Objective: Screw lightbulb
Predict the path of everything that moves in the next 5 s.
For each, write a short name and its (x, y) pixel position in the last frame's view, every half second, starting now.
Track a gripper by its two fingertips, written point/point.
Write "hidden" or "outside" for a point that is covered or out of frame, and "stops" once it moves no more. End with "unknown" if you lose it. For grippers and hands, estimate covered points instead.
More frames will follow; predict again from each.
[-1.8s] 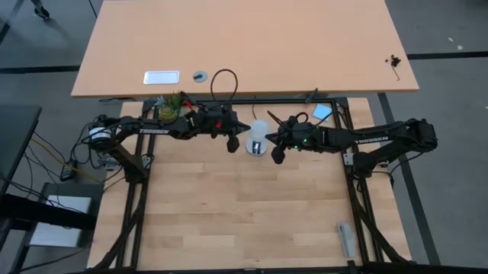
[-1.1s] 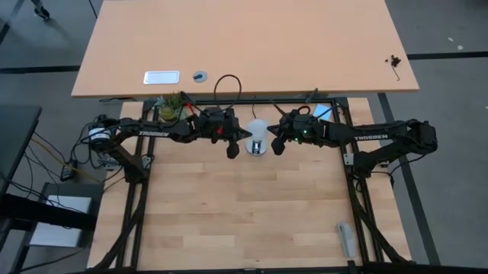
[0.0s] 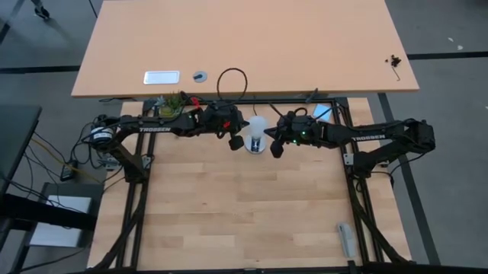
robot's left gripper: (248, 125)/(248, 125) (252, 133)/(252, 133) (251, 124)/(251, 124) (251, 123)/(251, 123) (251, 124)/(251, 124) (254, 131)/(254, 131) (258, 128)/(258, 128) (253, 120)/(253, 120) (254, 122)/(254, 122) (258, 133)/(258, 133) (258, 131)/(258, 131)
robot's right gripper: (265, 131)/(265, 131) (267, 124)/(268, 123) (266, 127)/(267, 126) (267, 128)/(267, 128) (268, 125)/(268, 125) (268, 119)/(269, 119) (271, 120)/(271, 119) (266, 133)/(266, 132) (268, 127)/(268, 127) (271, 119)/(272, 119) (273, 116)/(273, 116)

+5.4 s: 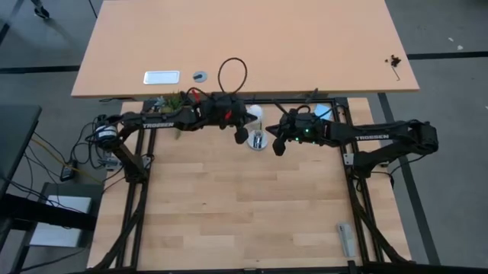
white light bulb: (255, 116) (231, 112) (223, 109) (220, 108) (220, 109) (222, 110) (224, 111) (230, 119) (238, 129) (243, 135) (243, 136)
robot's left gripper: (256, 118)/(256, 118) (251, 121)/(251, 121) (247, 129)/(247, 129) (241, 132)/(241, 132) (217, 123)/(218, 124) (212, 118)/(219, 124) (213, 119)/(219, 125) (216, 126)/(219, 128) (232, 146)/(234, 148) stops
robot's right gripper: (266, 129)/(266, 128) (266, 131)/(267, 130) (272, 135)/(272, 135) (266, 141)/(266, 141) (262, 145)/(262, 144) (260, 145)/(260, 145) (260, 145)/(260, 145) (260, 145)/(260, 145) (260, 143)/(260, 142) (257, 140)/(257, 139) (256, 142)/(256, 142)

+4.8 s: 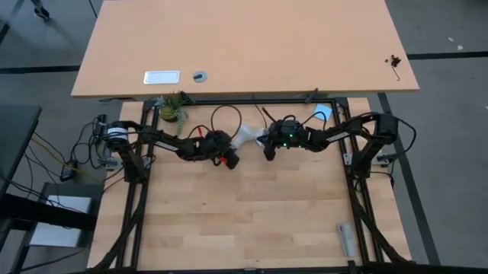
robot's left gripper: (231, 145)/(236, 149) (234, 144)/(237, 149) (239, 153)/(241, 157) (243, 157)/(243, 157) (237, 159)/(237, 159) (219, 155)/(219, 155) (214, 157)/(214, 157) (209, 156)/(209, 156) (204, 157)/(204, 157) (201, 156)/(201, 156) (198, 156)/(198, 156)
robot's right gripper: (257, 139)/(257, 138) (255, 147)/(255, 147) (256, 149)/(256, 149) (267, 157)/(267, 157) (279, 165)/(279, 165) (289, 166)/(289, 166) (291, 166)/(291, 166) (297, 165)/(297, 165) (303, 164)/(303, 163) (303, 165)/(303, 165) (307, 166)/(307, 166)

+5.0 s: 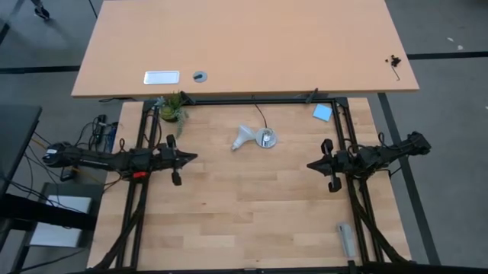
robot's left gripper: (198, 156)/(198, 156) (190, 154)/(190, 154) (191, 151)/(191, 151) (189, 146)/(189, 146) stops
robot's right gripper: (307, 166)/(307, 166) (306, 163)/(306, 163) (304, 151)/(304, 151) (304, 149)/(304, 149) (304, 143)/(304, 142) stops

